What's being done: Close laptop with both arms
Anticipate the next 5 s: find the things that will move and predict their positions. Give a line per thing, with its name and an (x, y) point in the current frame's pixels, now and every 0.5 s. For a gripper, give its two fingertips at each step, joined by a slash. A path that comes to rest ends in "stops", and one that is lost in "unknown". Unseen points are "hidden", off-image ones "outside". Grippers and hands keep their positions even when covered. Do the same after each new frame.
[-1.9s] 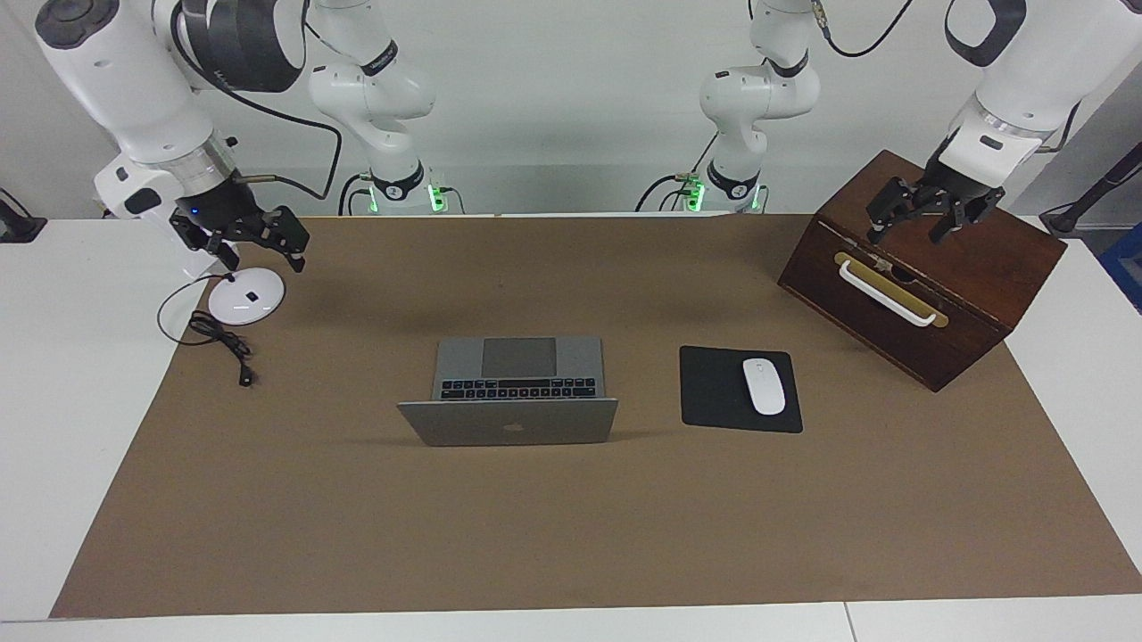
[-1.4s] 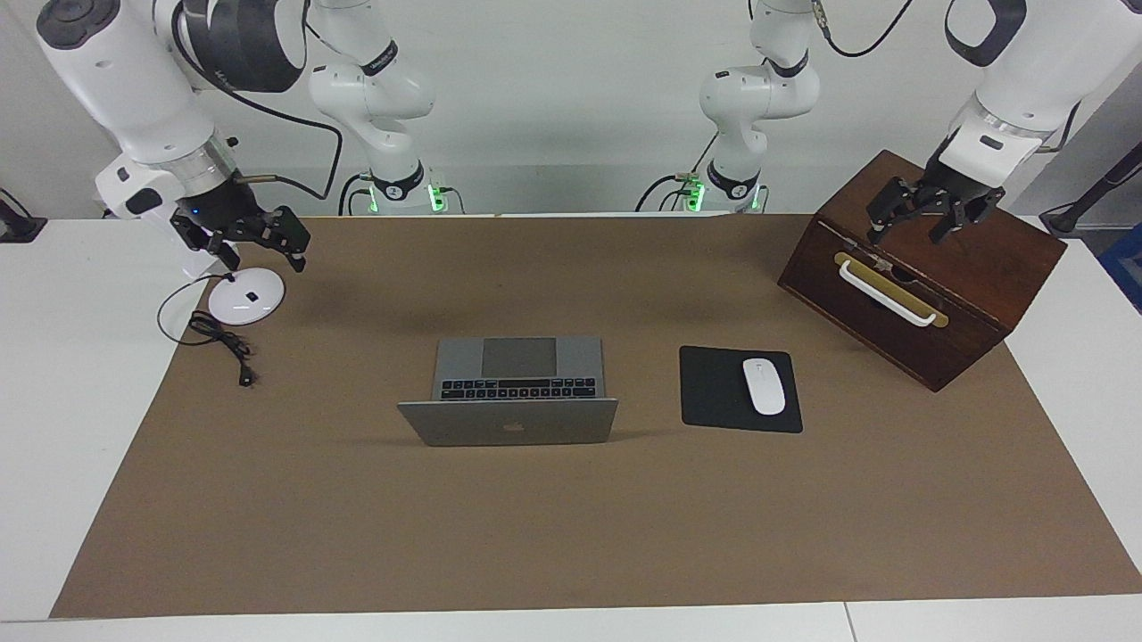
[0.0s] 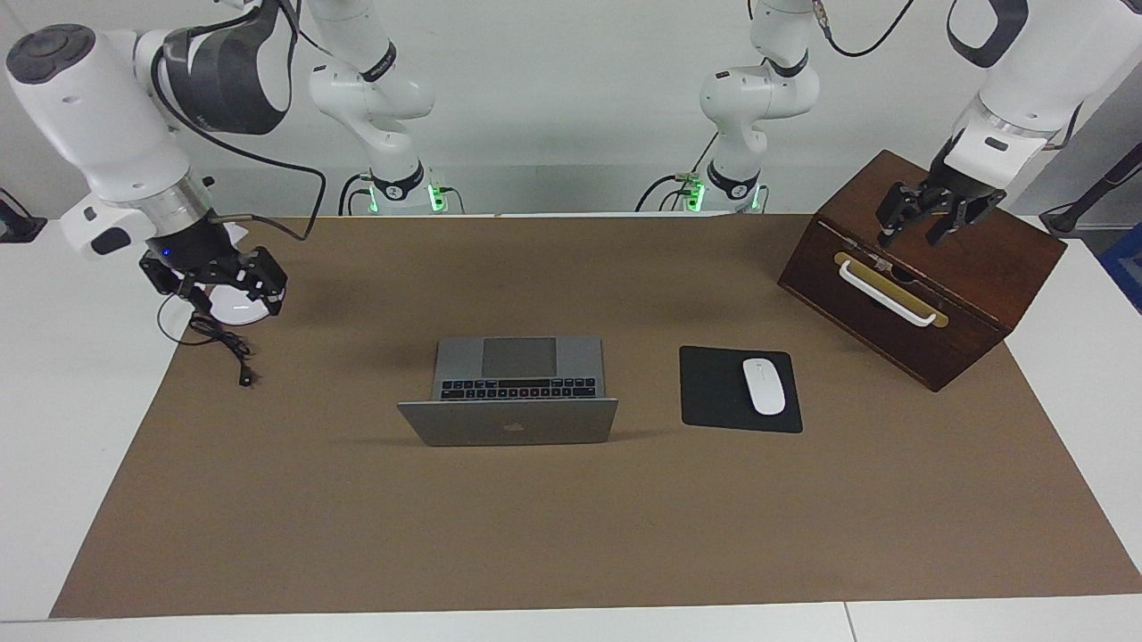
robot's left gripper: (885, 240)/(933, 238) (908, 245)/(909, 245) (887, 254)/(888, 254) (823, 282)/(824, 282) (761, 289)/(762, 289) (689, 296)/(690, 296) (641, 313)/(641, 313) (609, 322)/(609, 322) (602, 333)/(603, 333) (592, 347)/(592, 347) (588, 353)/(588, 353)
robot's right gripper: (211, 310)/(275, 310) (206, 389)/(249, 388) (220, 457)/(221, 457) (285, 503)/(285, 503) (359, 496)/(359, 496) (419, 484)/(419, 484) (483, 456)/(484, 456) (502, 421)/(503, 421) stops

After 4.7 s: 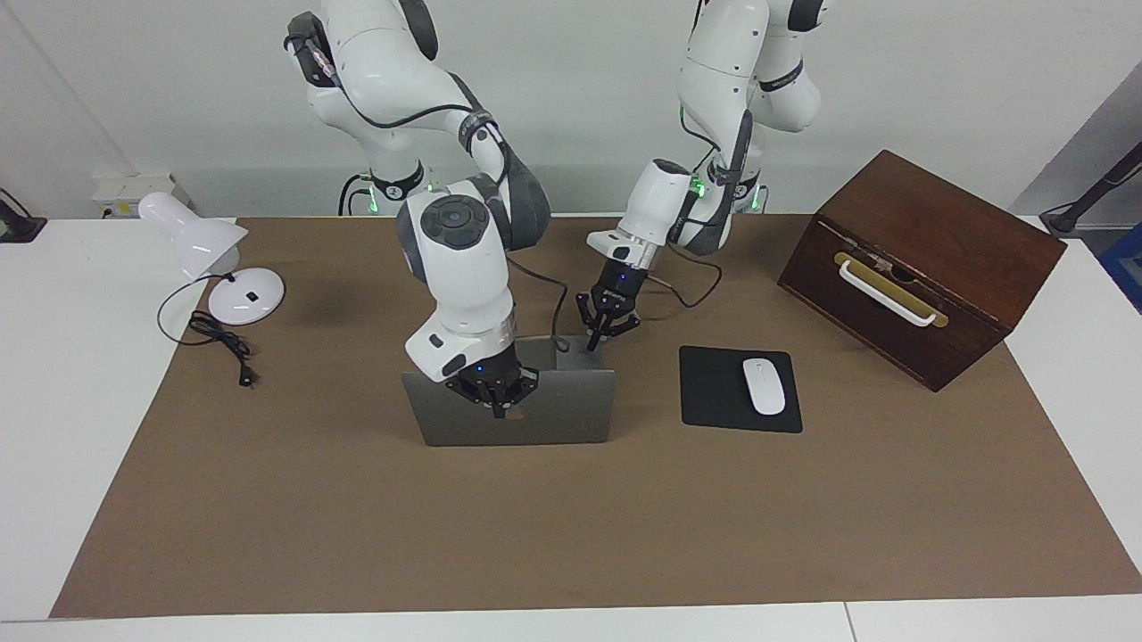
robot's right gripper: (499, 414)/(500, 414) (499, 414)/(500, 414) (501, 394)/(502, 394) (502, 371)/(503, 371) (499, 368)/(500, 368) (500, 369)/(500, 369) (499, 371)/(499, 371) (499, 371)/(499, 371) (509, 332)/(509, 332) (386, 271)/(387, 271) (234, 246)/(235, 246)

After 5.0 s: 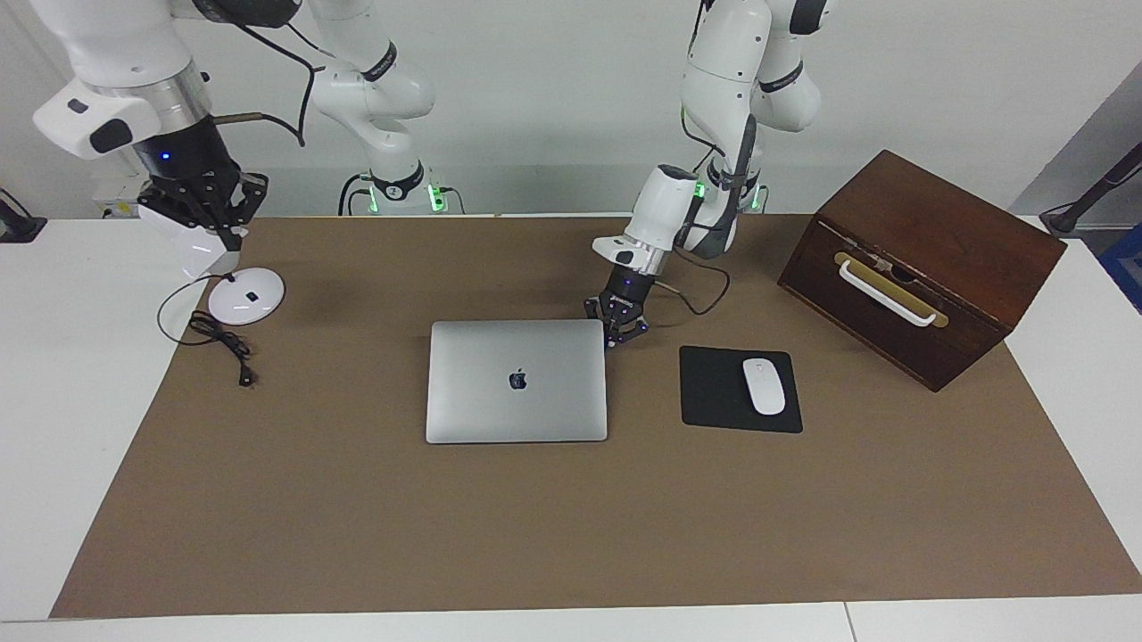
robot's left gripper: (599, 357)/(600, 357) (615, 350)/(616, 350) (636, 314)/(637, 314) (664, 301)/(665, 301) (756, 284)/(757, 284) (821, 276)/(841, 276) (844, 266)/(901, 264) (875, 243)/(934, 240) (868, 244)/(925, 241) stops
robot's right gripper: (233, 247)/(234, 247) (259, 294)/(260, 294) (253, 280)/(299, 279) (245, 275)/(307, 278) (255, 273)/(314, 278) stops

